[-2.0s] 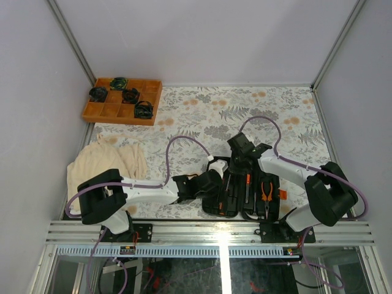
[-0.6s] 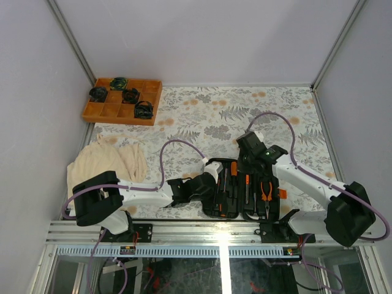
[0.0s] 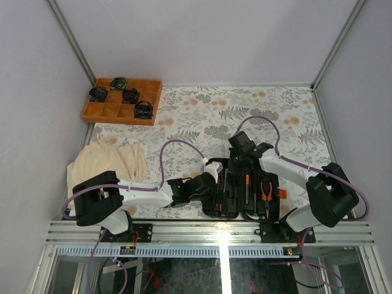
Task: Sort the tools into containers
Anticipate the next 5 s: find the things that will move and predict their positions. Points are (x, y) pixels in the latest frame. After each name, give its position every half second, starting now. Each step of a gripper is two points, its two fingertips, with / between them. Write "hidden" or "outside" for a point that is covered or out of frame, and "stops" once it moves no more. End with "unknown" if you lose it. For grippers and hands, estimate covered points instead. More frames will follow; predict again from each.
black tool case: (241, 189) (241, 189) (241, 189) (241, 189) (241, 189) (237, 191) (234, 191) (231, 192) (231, 192) (231, 192) (234, 190)
slim black-handled screwdriver: (225, 187) (225, 187) (225, 187) (225, 187) (225, 187) (220, 188) (217, 189) (214, 189) (214, 189) (214, 189) (217, 186)
robot's left gripper: (223, 201)/(223, 201) (223, 201)/(223, 201) (223, 201)/(224, 201) (226, 200)/(226, 200) (228, 201)/(228, 201) (223, 203)/(223, 203) (218, 203)/(219, 203) (212, 198)/(217, 200) (193, 196)/(201, 197) (187, 203)/(194, 204) (196, 196)/(197, 196)
robot's right gripper: (228, 173)/(228, 173) (227, 172)/(227, 172) (226, 170)/(226, 170) (226, 170)/(226, 170) (226, 168)/(226, 168) (227, 160)/(228, 160) (228, 167)/(229, 167) (228, 166)/(230, 167) (229, 170)/(232, 170) (229, 170)/(233, 170) (235, 170)/(239, 171)

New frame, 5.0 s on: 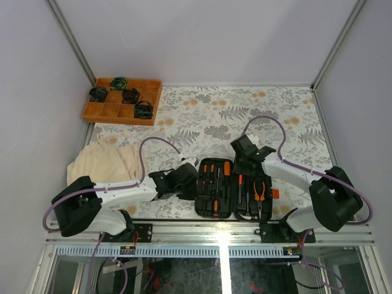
slim black-handled screwdriver: (217, 186) (221, 179) stops
robot's left gripper: (196, 196)/(198, 196) (200, 180)/(200, 180) (193, 175)/(199, 176) (199, 175)/(206, 177) (208, 184)/(214, 186) (214, 189)/(219, 191) (214, 190)/(219, 191) (216, 185)/(222, 187) stops
robot's right gripper: (235, 170)/(240, 171) (241, 167)/(247, 169) (242, 156)/(250, 159) (242, 155)/(251, 157) (241, 156)/(250, 157) (239, 158)/(248, 159) (236, 160)/(245, 161) (235, 160)/(244, 162) (235, 161)/(243, 162) (234, 161)/(241, 163) (233, 163)/(237, 164)

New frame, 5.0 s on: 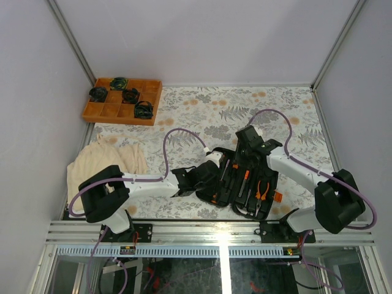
black tool case: (237, 184) (237, 184) (237, 184) (237, 184) (237, 184) (237, 184) (236, 184) (236, 184) (234, 184) (233, 183) (229, 182)
slim black-handled screwdriver: (222, 177) (222, 178) (222, 179) (222, 179) (222, 179) (222, 179) (221, 179) (220, 179) (220, 179) (219, 179) (214, 180)
robot's left gripper: (217, 188)/(219, 188) (217, 188)/(219, 188) (217, 188)/(219, 188) (217, 188)/(219, 188) (218, 188)/(220, 189) (218, 188)/(220, 189) (215, 187)/(218, 188) (197, 173)/(205, 174) (189, 182)/(197, 183) (189, 183)/(198, 184) (187, 189)/(197, 188)
robot's right gripper: (233, 163)/(237, 164) (228, 162)/(230, 162) (228, 162)/(228, 162) (228, 162)/(228, 162) (228, 163)/(228, 163) (229, 165)/(229, 165) (227, 159)/(227, 160) (247, 160)/(255, 161) (263, 179)/(273, 182) (265, 182)/(277, 188) (253, 177)/(262, 183)

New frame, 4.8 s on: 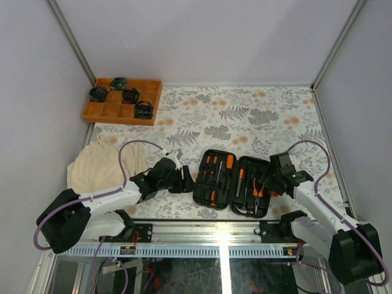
black tool case: (232, 183) (225, 181) (220, 180) (220, 180) (221, 177) (221, 177) (222, 180) (222, 180) (227, 179) stops
slim black-handled screwdriver: (218, 179) (208, 181) (202, 181) (202, 181) (203, 178) (203, 178) (204, 181) (204, 180) (209, 178) stops
robot's left gripper: (188, 187)/(197, 186) (184, 185)/(194, 182) (182, 179)/(194, 177) (185, 183)/(198, 180) (189, 180)/(201, 177) (190, 179)/(199, 177) (188, 180)/(196, 178) (188, 179)/(196, 177) (193, 175)/(201, 174) stops
robot's right gripper: (260, 182)/(270, 188) (243, 168)/(253, 173) (246, 159)/(259, 163) (241, 168)/(254, 171) (243, 168)/(252, 171) (245, 168)/(252, 170) (247, 174)/(253, 175) (244, 171)/(255, 173) (251, 171)/(263, 175) (262, 172)/(267, 175) (265, 178)/(265, 178)

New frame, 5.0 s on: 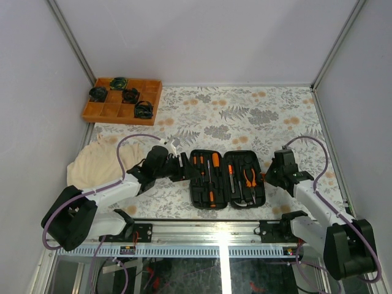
black tool case: (227, 179) (225, 178) (222, 175) (225, 176) (227, 177) (227, 178) (228, 178) (226, 177) (220, 175) (216, 175) (214, 175)
slim black-handled screwdriver: (209, 178) (208, 176) (206, 170) hidden hidden hidden hidden hidden hidden hidden hidden
robot's left gripper: (193, 176)/(201, 174) (192, 173)/(199, 171) (199, 158)/(204, 157) (210, 157)/(215, 156) (227, 167)/(232, 167) (229, 179)/(233, 179) (228, 178)/(233, 179) (225, 178)/(230, 178) (217, 175)/(223, 176) (211, 173)/(218, 174) (211, 173)/(217, 175)
robot's right gripper: (264, 178)/(264, 178) (259, 176)/(260, 176) (251, 178)/(251, 178) (248, 179)/(248, 179) (246, 179)/(246, 179) (247, 178)/(247, 179) (256, 171)/(265, 175) (246, 176)/(252, 179) (237, 177)/(241, 180) (245, 174)/(254, 178) (240, 180)/(246, 185)

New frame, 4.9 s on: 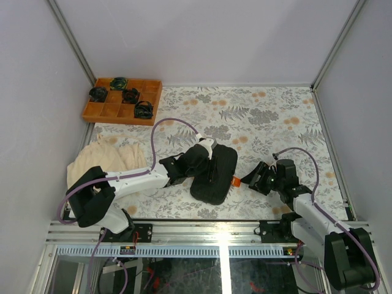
robot's left gripper: (210, 173)/(217, 175) (212, 174)/(218, 176) (212, 174)/(219, 177) (215, 175)/(221, 177) (217, 176)/(224, 178) (218, 176)/(224, 178) (218, 176)/(224, 178) (219, 176)/(225, 178) (221, 176)/(227, 178) stops
robot's right gripper: (241, 180)/(248, 185) (238, 182)/(242, 186) (237, 181)/(239, 183) (238, 181)/(240, 182) (238, 177)/(239, 178) (237, 179)/(239, 181) (236, 178)/(237, 179) (237, 178)/(238, 179) (241, 176)/(242, 177) (238, 168)/(240, 169) (246, 172)/(251, 174)

